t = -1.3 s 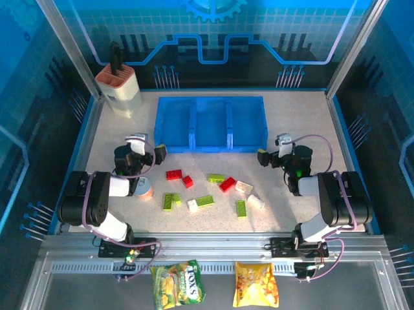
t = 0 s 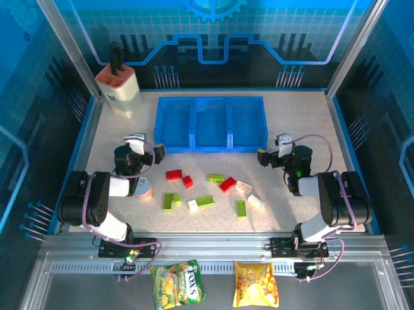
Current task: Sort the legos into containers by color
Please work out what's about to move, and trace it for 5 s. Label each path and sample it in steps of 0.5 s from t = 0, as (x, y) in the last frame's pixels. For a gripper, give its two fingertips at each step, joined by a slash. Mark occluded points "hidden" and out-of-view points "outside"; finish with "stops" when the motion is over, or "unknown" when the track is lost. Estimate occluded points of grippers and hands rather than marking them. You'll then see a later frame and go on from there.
robot's left gripper: (141, 142)/(161, 145) (135, 139)/(157, 140) (131, 142)/(152, 138) (130, 141)/(152, 134) (133, 147)/(155, 144) stops
robot's right gripper: (260, 150)/(279, 143) (260, 148)/(280, 140) (255, 144)/(273, 136) (237, 162)/(252, 155) (238, 180)/(254, 174) (224, 191)/(238, 181) (219, 191)/(235, 178) (221, 193)/(234, 180) (222, 193)/(233, 182) (222, 191)/(233, 181) (224, 186)/(235, 176)

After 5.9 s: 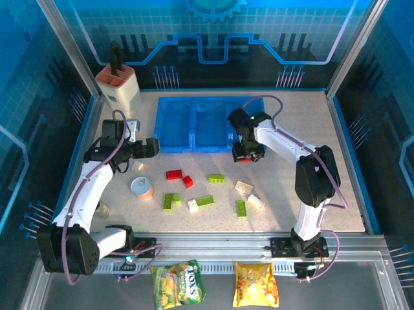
long red lego brick: (246, 158) (245, 141) (245, 134) (246, 140) stops
robot's right gripper: (240, 160)/(254, 158) (240, 143)/(253, 141) (241, 136)/(254, 135) (239, 142)/(252, 141) (238, 142)/(252, 141) (238, 141)/(253, 140) (241, 136)/(254, 135) (237, 130)/(252, 128) (219, 152)/(233, 147) (191, 171)/(204, 164) (181, 180)/(193, 174)

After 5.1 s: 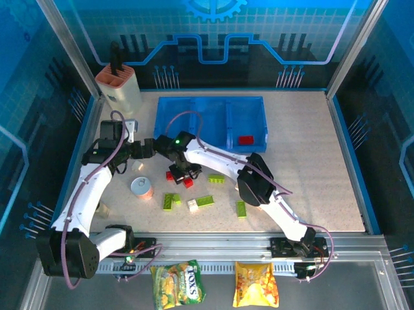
small red lego brick: (188, 181) (188, 181) (188, 182) (189, 180) (214, 171) (234, 163) (246, 153) (245, 136) (244, 130) stops
robot's right gripper: (182, 181)/(193, 175) (184, 183)/(193, 179) (185, 183)/(192, 180) (186, 182)/(192, 178) (208, 169)/(216, 166) (242, 166)/(250, 165) (242, 151)/(250, 150) (241, 135)/(249, 134) (241, 129)/(249, 128) (242, 132)/(250, 131) (241, 134)/(250, 134)

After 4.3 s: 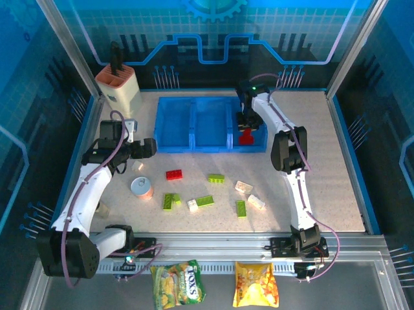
long red lego brick: (174, 174) (174, 174) (174, 174) (174, 174) (174, 174) (174, 174) (174, 174) (175, 173) (180, 169) (184, 165) hidden
robot's left gripper: (129, 146)/(152, 145) (129, 146)/(152, 145) (129, 146)/(152, 145) (132, 151)/(154, 148) (150, 162)/(169, 159) (162, 174)/(181, 172) (165, 179)/(183, 176) (165, 180)/(182, 178) (167, 180)/(181, 178) (182, 165)/(196, 164) (204, 150)/(216, 155)
robot's right gripper: (243, 131)/(250, 130) (241, 134)/(250, 134) (242, 133)/(251, 133) (242, 136)/(252, 135) (245, 154)/(255, 153) (248, 157)/(259, 156) (249, 159)/(260, 158) (250, 159)/(260, 158) (251, 159)/(261, 158) (264, 159)/(275, 159) (278, 159)/(290, 160)

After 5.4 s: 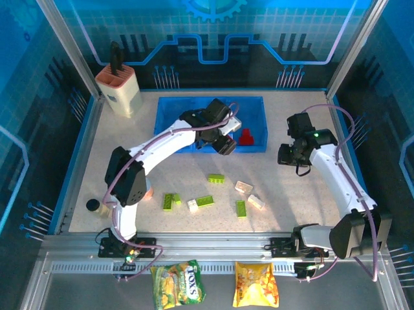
robot's left gripper: (220, 139)/(229, 148) (240, 122)/(250, 130) (240, 120)/(253, 122) (244, 119)/(258, 120) (240, 122)/(253, 123) (241, 121)/(255, 122) (240, 120)/(255, 120) (240, 119)/(255, 119) (240, 115)/(254, 116) (239, 115)/(254, 117) (202, 129)/(217, 130)
robot's right gripper: (283, 160)/(294, 161) (285, 162)/(297, 164) (286, 165)/(298, 166) (286, 168)/(297, 169) (285, 171)/(296, 172) (285, 172)/(296, 174) (285, 172)/(296, 174) (284, 172)/(296, 174) (284, 170)/(295, 172) (270, 173)/(281, 173) (254, 178)/(265, 177)

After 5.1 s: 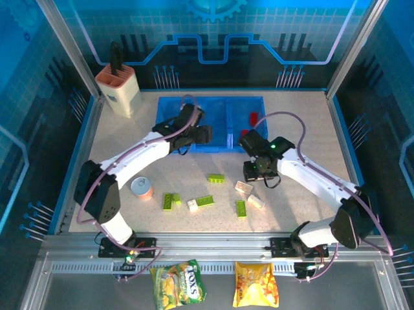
long green lego brick: (216, 178) (216, 178) (216, 178) (215, 178) (214, 178) (213, 178) hidden hidden (211, 139) stops
robot's left gripper: (191, 133)/(207, 133) (152, 141)/(170, 140) (137, 148)/(156, 148) stops
robot's right gripper: (250, 177)/(261, 175) (224, 170)/(238, 169) (211, 172)/(232, 174) (207, 177)/(225, 179) (207, 177)/(223, 179) (207, 176)/(222, 177) (203, 166)/(219, 167) (200, 144)/(216, 145) (204, 139)/(218, 139) (204, 142)/(218, 143) (204, 144)/(219, 145)

